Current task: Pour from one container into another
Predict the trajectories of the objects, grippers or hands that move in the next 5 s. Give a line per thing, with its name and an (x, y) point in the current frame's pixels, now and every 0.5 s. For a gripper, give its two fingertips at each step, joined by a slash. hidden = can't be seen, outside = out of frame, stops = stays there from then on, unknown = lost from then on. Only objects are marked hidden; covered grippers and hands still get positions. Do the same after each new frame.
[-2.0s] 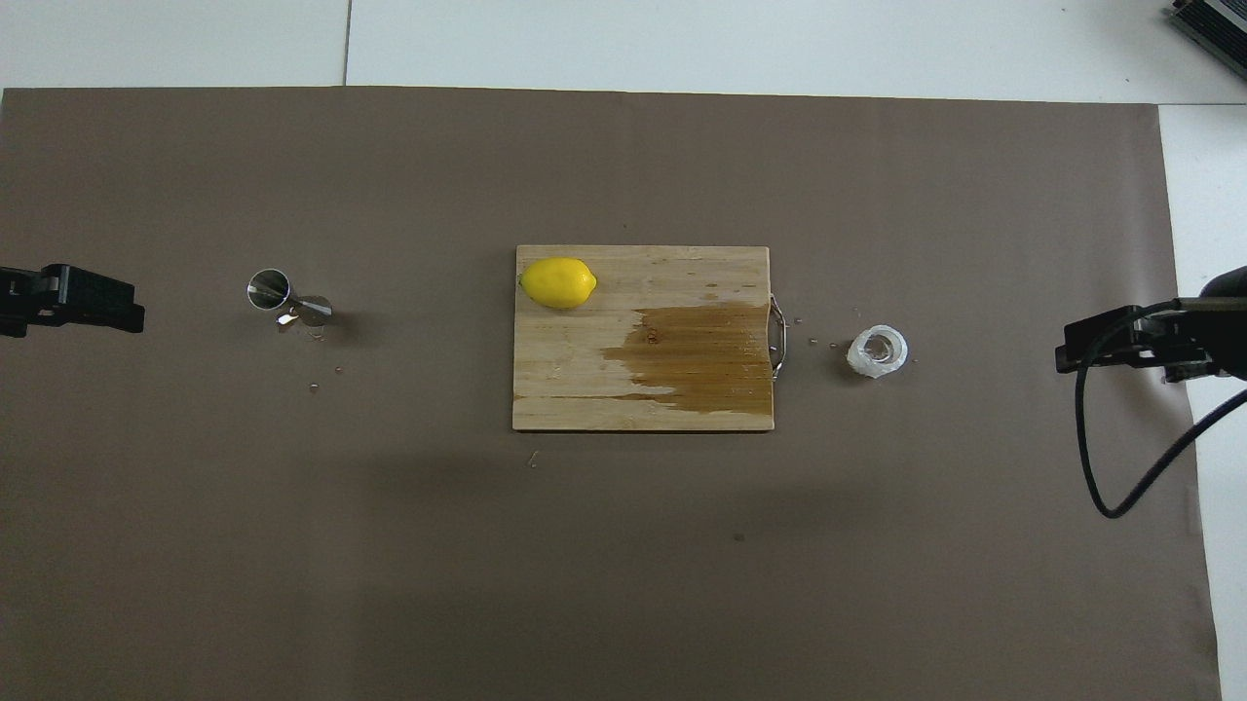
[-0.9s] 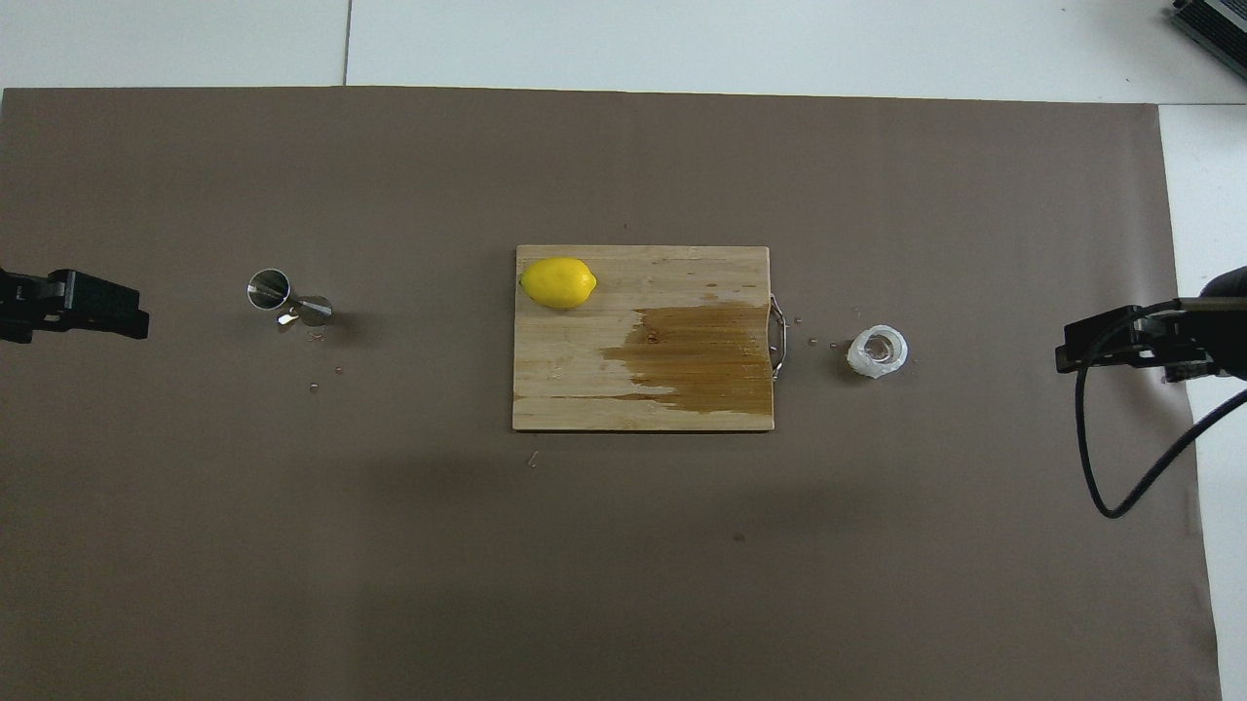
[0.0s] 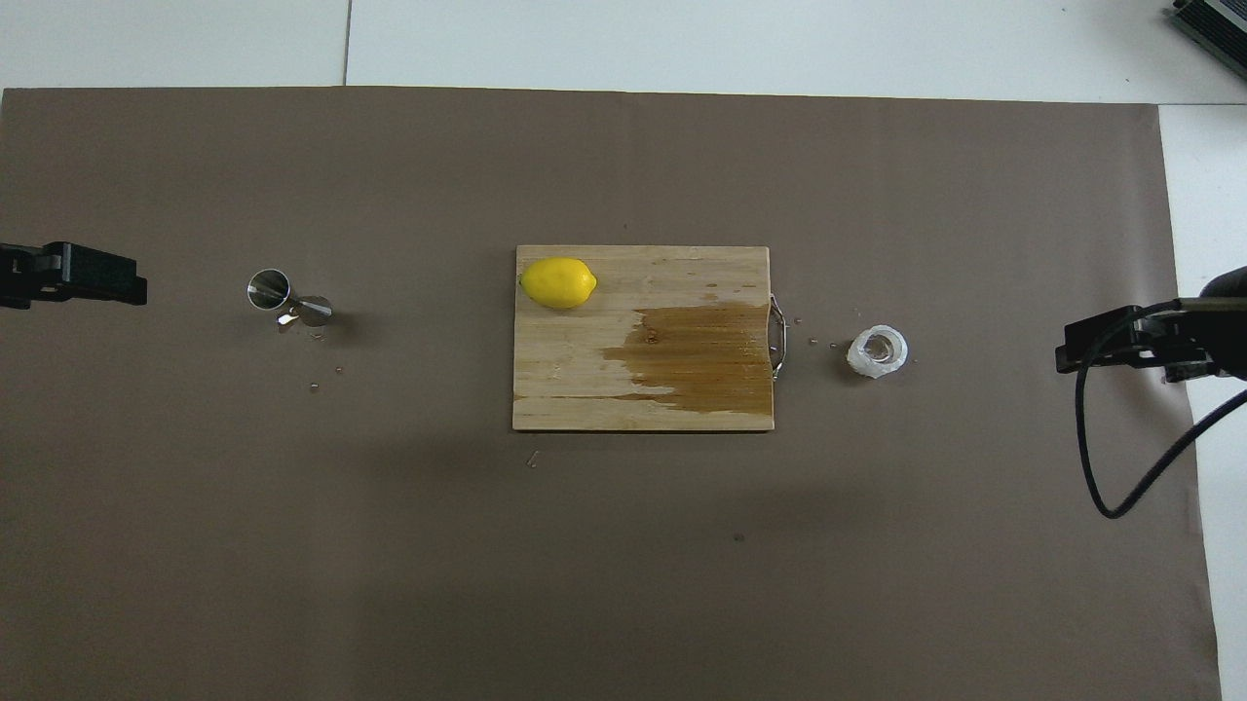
robot's left gripper: (166, 274)/(69, 287) (244, 274)/(180, 314) (268, 319)/(224, 380) (290, 322)/(254, 394) (285, 274)/(261, 350) (281, 243)/(265, 321) (275, 258)/(255, 335) (281, 270)/(258, 344) (274, 261)/(254, 335) (274, 257)/(257, 331) (284, 261)/(266, 333)

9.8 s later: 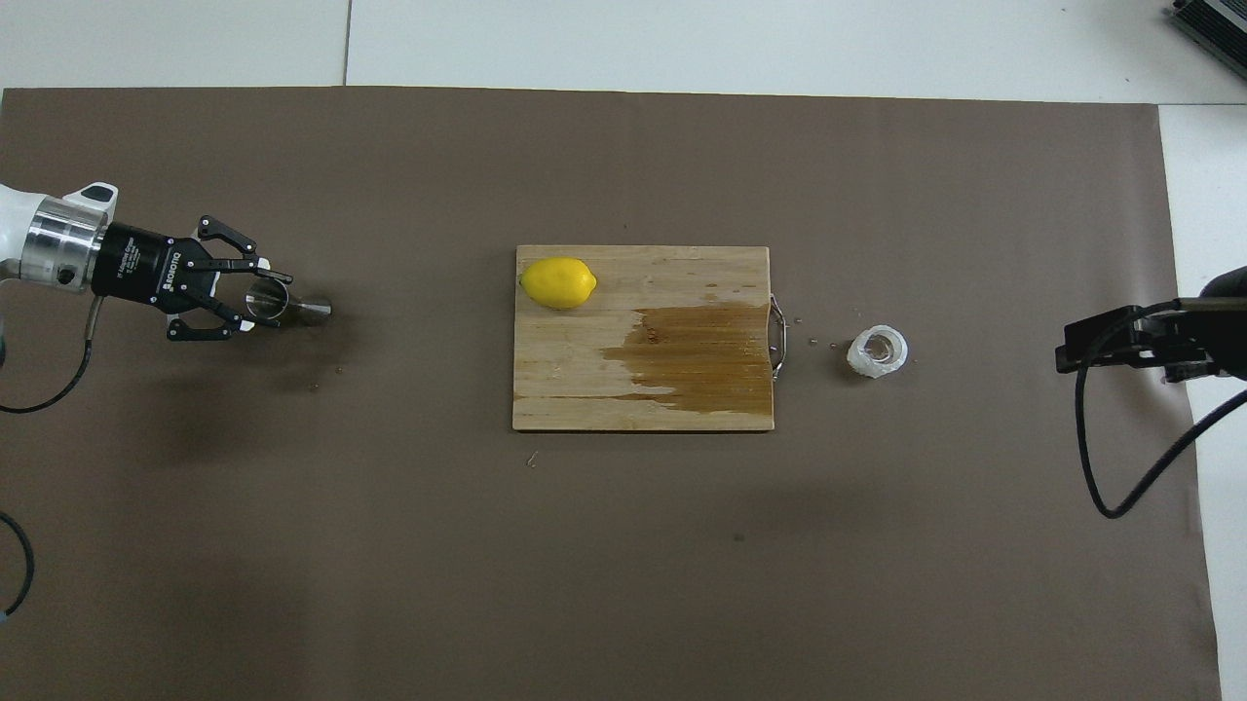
steel jigger: (286, 304) (286, 304) (293, 294) (306, 280) (342, 258) (430, 244) (509, 240) (563, 245) (661, 297) (689, 327) (690, 333)
robot's left gripper: (286, 282)/(275, 321) (286, 281)/(276, 321) (289, 279)/(279, 318) (300, 255)/(292, 296) (336, 227)/(329, 270) (413, 212)/(413, 254) (515, 205)/(523, 247) (620, 226)/(637, 267) (673, 274)/(697, 310) (690, 305)/(714, 339) (687, 306)/(712, 340)

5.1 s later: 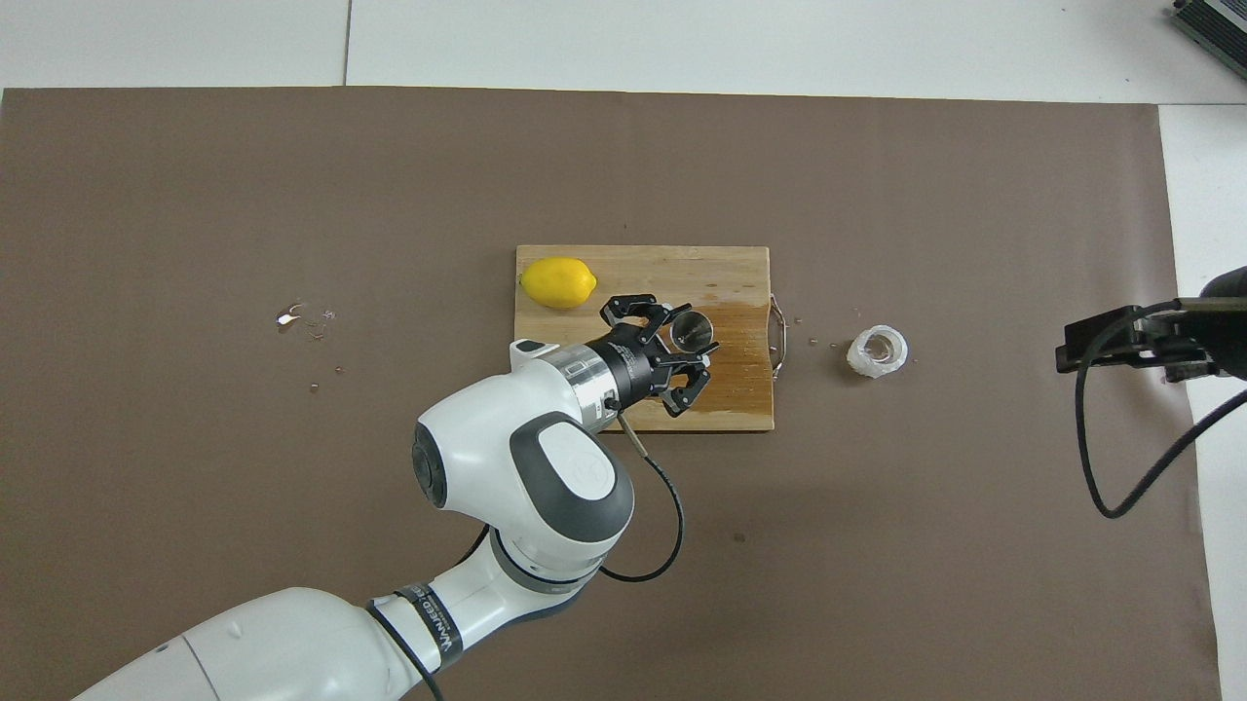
small clear glass: (877, 352) (877, 352) (877, 352) (877, 352) (877, 352) (877, 352) (877, 352) (877, 352) (877, 352) (877, 347) (852, 318)
robot's left gripper: (688, 308)/(713, 341) (688, 309)/(713, 342) (674, 301)/(714, 354) (674, 288)/(720, 348) (698, 233)/(745, 304) (676, 190)/(710, 274) (661, 197)/(666, 288) (651, 233)/(612, 308) (573, 242)/(508, 285) (501, 252)/(424, 278) (392, 269)/(304, 292)
robot's right gripper: (1169, 367)/(1065, 359) (1168, 368)/(1065, 360) (1191, 356)/(1093, 372) (1213, 324)/(1159, 395) (1117, 325)/(1108, 404) (1004, 306)/(1003, 378) (912, 310)/(914, 375) (878, 318)/(881, 383) (861, 324)/(866, 389) (864, 327)/(866, 363) (858, 291)/(856, 329)

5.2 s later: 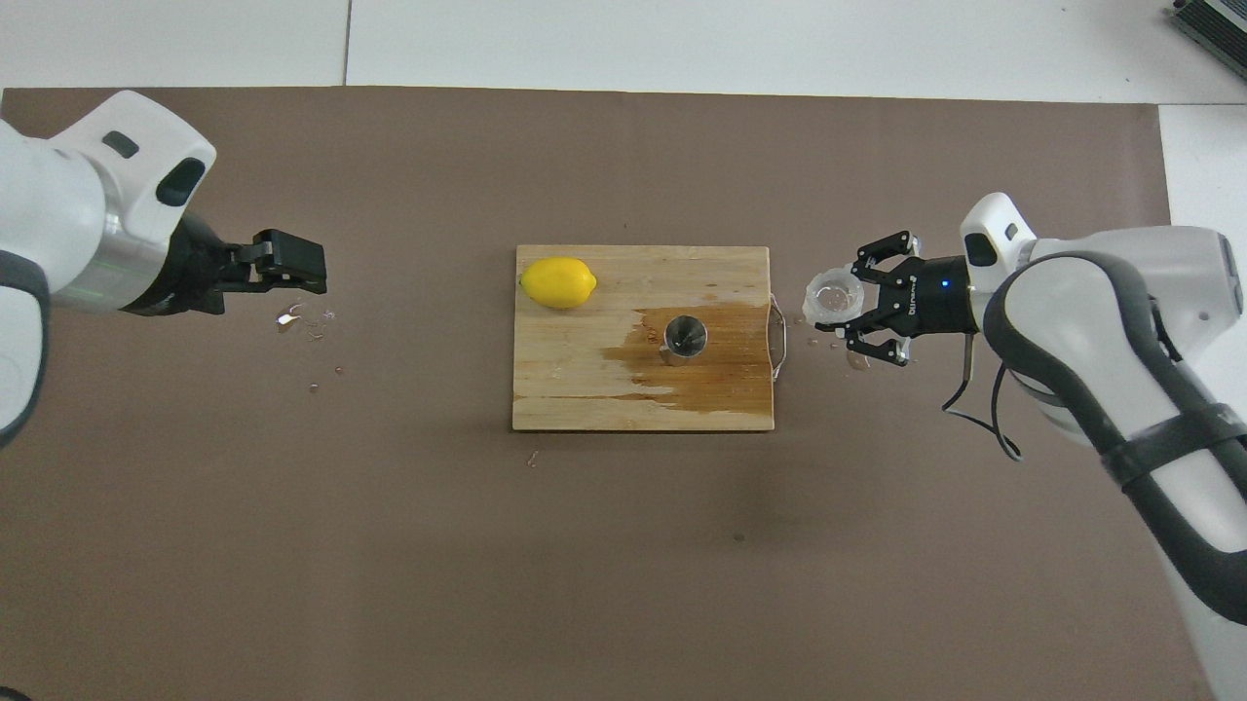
small clear glass: (832, 298) (768, 315) (754, 321) (739, 328) (727, 343) (727, 345) (723, 347) (721, 347) (719, 347) (739, 325) (777, 287)
robot's left gripper: (331, 280)/(237, 301) (196, 280)/(100, 294) (201, 301)/(105, 309) (132, 334)/(20, 338) (133, 334)/(21, 339) (134, 335)/(21, 339) (136, 326)/(25, 330) (149, 323)/(38, 326) (158, 325)/(48, 327) (147, 324)/(37, 328) (142, 324)/(32, 328)
robot's right gripper: (827, 284)/(823, 324) (763, 306)/(757, 345) (744, 306)/(737, 346) (759, 313)/(755, 355) (753, 320)/(751, 362) (751, 322)/(750, 364) (754, 320)/(752, 362) (750, 320)/(748, 362) (745, 311)/(743, 354) (730, 298)/(728, 341) (809, 255)/(808, 298)

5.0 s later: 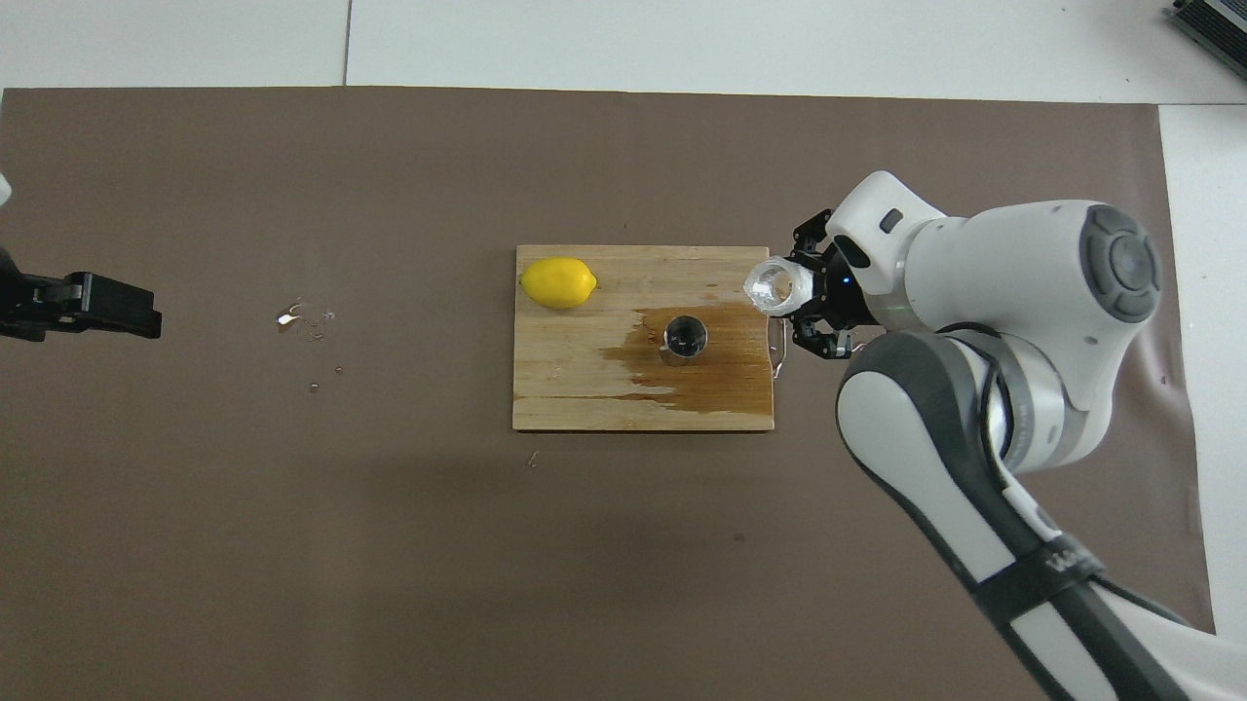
small clear glass: (777, 286) (865, 280) (892, 342) (891, 356) stops
robot's right gripper: (811, 255)/(810, 298) (885, 285)/(883, 325) (881, 322)/(880, 360) (879, 338)/(878, 373) (872, 334)/(871, 370) (888, 307)/(886, 374) (920, 315)/(916, 387) (961, 342)/(937, 404) (977, 387)/(912, 419) (1084, 394)/(992, 392) (1173, 388)/(1067, 382)

